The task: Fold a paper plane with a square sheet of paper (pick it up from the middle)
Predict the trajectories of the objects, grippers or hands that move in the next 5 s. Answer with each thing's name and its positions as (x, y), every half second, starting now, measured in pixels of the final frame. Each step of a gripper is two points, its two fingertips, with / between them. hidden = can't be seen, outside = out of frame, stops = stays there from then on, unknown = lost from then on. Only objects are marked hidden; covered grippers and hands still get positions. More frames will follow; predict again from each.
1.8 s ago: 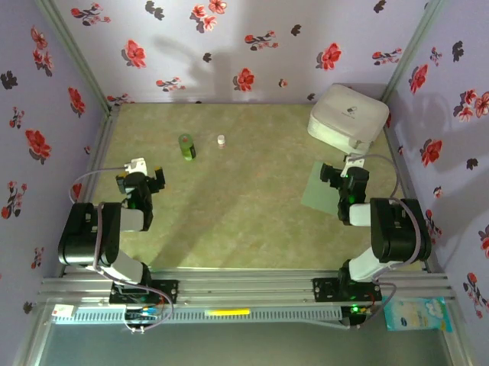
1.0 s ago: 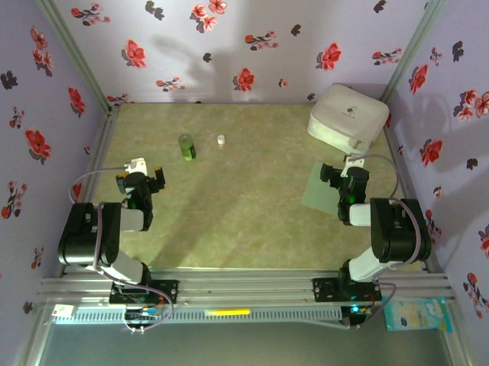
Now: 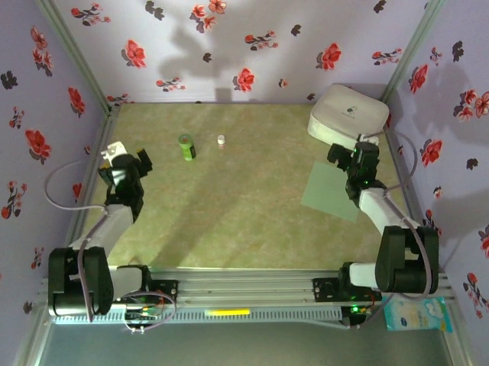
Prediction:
light green square paper sheet: (335, 191) (335, 191) (320, 190) (306, 190) (251, 204) (250, 205) (246, 211) (242, 215) stops
robot's left gripper: (109, 165)/(136, 152) (134, 173)/(157, 159) (152, 181)/(170, 166) (171, 186)/(188, 173) (181, 189)/(198, 177) (186, 192)/(205, 182) (189, 193)/(208, 184) (194, 196)/(215, 188) (197, 196)/(219, 190) (222, 199)/(246, 199) (227, 204)/(250, 205)
robot's right gripper: (339, 148)/(364, 158) (331, 166)/(350, 182) (324, 175)/(342, 192) (290, 179)/(309, 192) (238, 192)/(259, 203) (248, 185)/(265, 194) (245, 191)/(263, 199) (242, 194)/(258, 206) (251, 183)/(265, 196) (285, 181)/(299, 197) (303, 183)/(319, 198)

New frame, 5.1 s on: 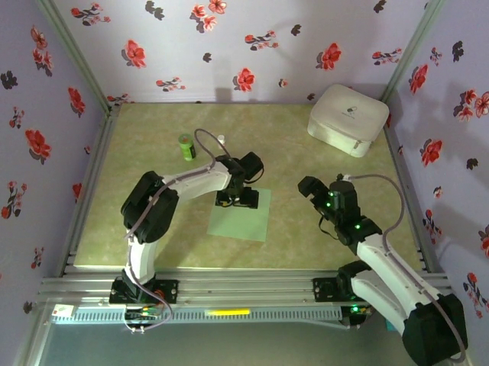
robot's right gripper: (304, 182)/(319, 197) (299, 184)/(315, 199) (292, 181)/(308, 196) (291, 181)/(308, 196) (291, 182)/(308, 197) stops

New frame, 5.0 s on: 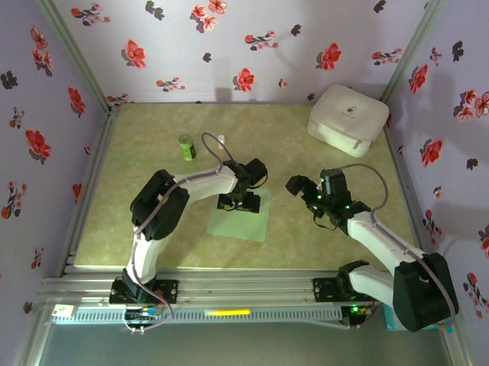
light green square paper sheet: (239, 213) (239, 213) (238, 213) (239, 212) (239, 212) (244, 211) (254, 203) (262, 196) (256, 202) (250, 205) (247, 206)
robot's left gripper: (228, 208)/(251, 210) (228, 208)/(251, 211) (229, 208)/(250, 211) (231, 208)/(248, 210) (235, 208)/(245, 209) (243, 207)/(249, 208) (250, 195)/(256, 192) (258, 193)/(263, 190) (247, 204)/(254, 200) (236, 203)/(249, 198) (230, 205)/(241, 201)
robot's right gripper: (290, 185)/(306, 200) (290, 185)/(306, 200) (289, 186)/(306, 202) (289, 188)/(306, 204) (290, 186)/(308, 203) (293, 189)/(312, 205) (293, 186)/(312, 202) (288, 178)/(305, 194) (277, 182)/(291, 196) (270, 182)/(284, 196) (265, 185)/(279, 198)

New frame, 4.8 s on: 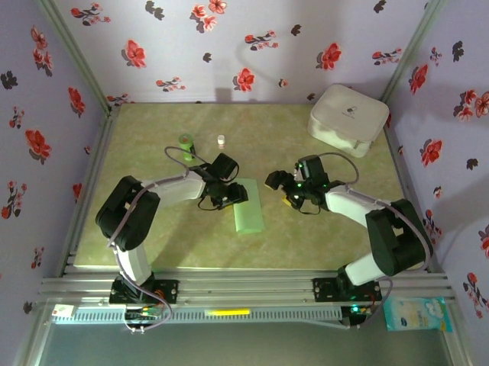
robot's right gripper: (267, 184)/(281, 197) (262, 187)/(276, 199) (262, 187)/(275, 199) (262, 187)/(276, 200) (264, 187)/(279, 200) (264, 187)/(279, 200) (264, 188)/(279, 200) (265, 189)/(278, 199) (266, 197)/(270, 200) stops

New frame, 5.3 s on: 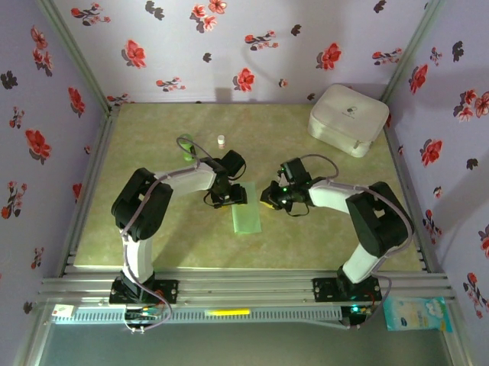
robot's left gripper: (227, 206)/(242, 204) (227, 206)/(242, 204) (227, 206)/(242, 204) (227, 203)/(242, 199) (240, 189)/(241, 188) (243, 197)/(244, 197) (238, 207)/(238, 207) (237, 205)/(237, 205) (241, 213)/(241, 213) (239, 216)/(239, 216) (243, 216)/(243, 216)
robot's right gripper: (261, 201)/(264, 202) (255, 202)/(255, 202) (249, 204)/(249, 204) (251, 204)/(251, 204) stops

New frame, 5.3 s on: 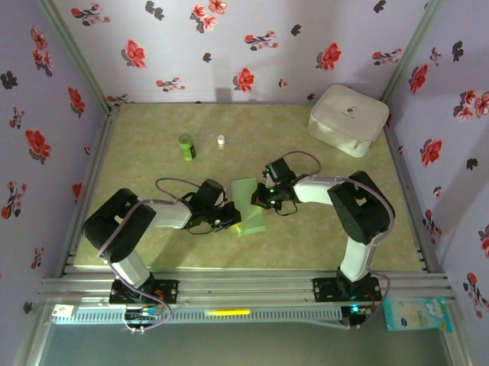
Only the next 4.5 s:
robot's left gripper: (242, 221)/(242, 221) (244, 219)/(244, 219) (241, 226)/(241, 226) (237, 237)/(237, 237) (233, 207)/(233, 207) (240, 195)/(240, 195) (242, 197)/(242, 197) (239, 197)/(240, 197) (238, 193)/(239, 193) (237, 191)/(238, 191)

